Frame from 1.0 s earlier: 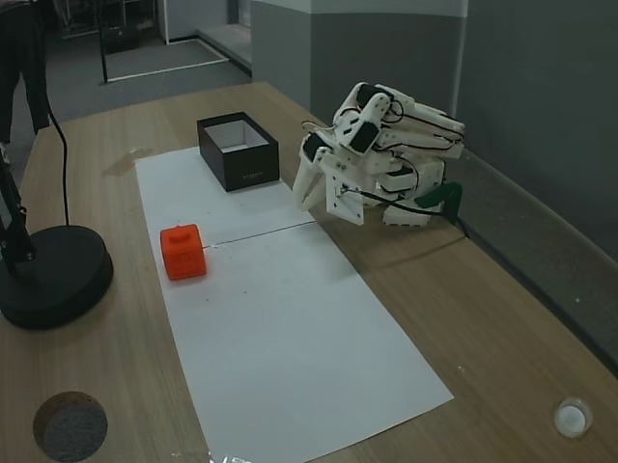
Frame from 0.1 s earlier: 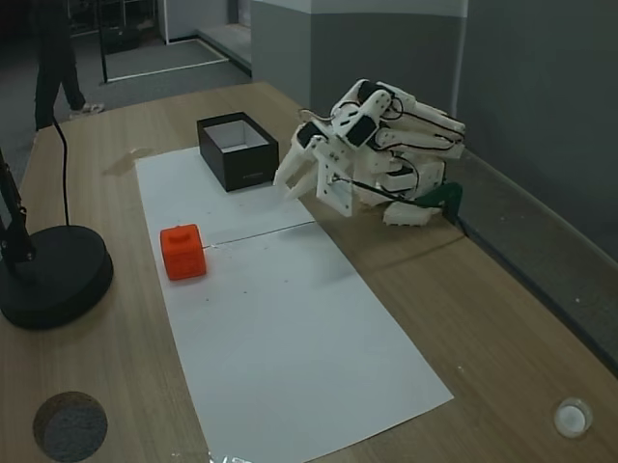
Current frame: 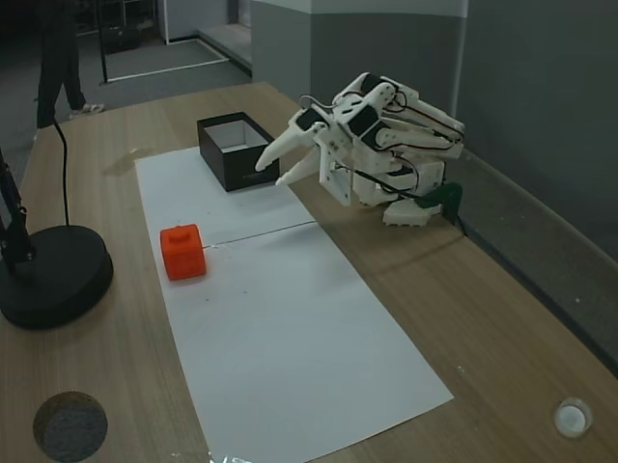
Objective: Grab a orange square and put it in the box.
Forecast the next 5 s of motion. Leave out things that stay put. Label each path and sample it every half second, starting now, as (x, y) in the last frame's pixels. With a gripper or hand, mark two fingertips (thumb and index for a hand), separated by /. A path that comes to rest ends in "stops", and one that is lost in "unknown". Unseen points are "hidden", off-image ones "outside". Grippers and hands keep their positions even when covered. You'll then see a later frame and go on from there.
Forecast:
orange cube: (182, 252) (182, 252) (182, 252) (182, 252) (185, 251) (188, 249) (190, 248) (191, 248) (188, 252) (189, 252) (192, 231)
white robot gripper: (258, 169)/(277, 183) (231, 101)/(261, 150) (169, 177)/(233, 196) (148, 220)/(217, 228) (158, 238)/(215, 242) (158, 237)/(215, 239) (145, 231)/(214, 237) (142, 229)/(214, 236) (144, 224)/(210, 233) (156, 250)/(211, 253) (172, 232)/(206, 233)
human hand: outside outside outside outside outside outside outside outside (93, 2)/(97, 7) (62, 7)/(65, 14) (12, 15)/(10, 25)

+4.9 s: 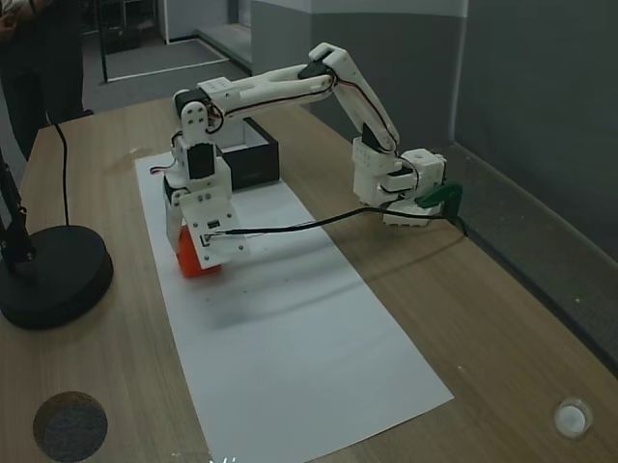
orange cube: (197, 250) (170, 156) (200, 76) (224, 89) (228, 107) (230, 120) (229, 127) (228, 133) stops
white robot gripper: (177, 253)/(212, 253) (154, 150)/(182, 153) (188, 67)/(211, 75) (212, 81)/(236, 87) (216, 101)/(240, 105) (219, 110)/(241, 113) (221, 103)/(239, 107) (223, 95)/(236, 100) (235, 106)/(245, 111) (253, 129)/(261, 133) (272, 152)/(278, 156)
human hand: (14, 17)/(13, 28) (7, 5)/(2, 14) outside outside outside outside outside (3, 35)/(2, 50) (3, 35)/(2, 52) (2, 37)/(2, 55) (2, 38)/(3, 59)

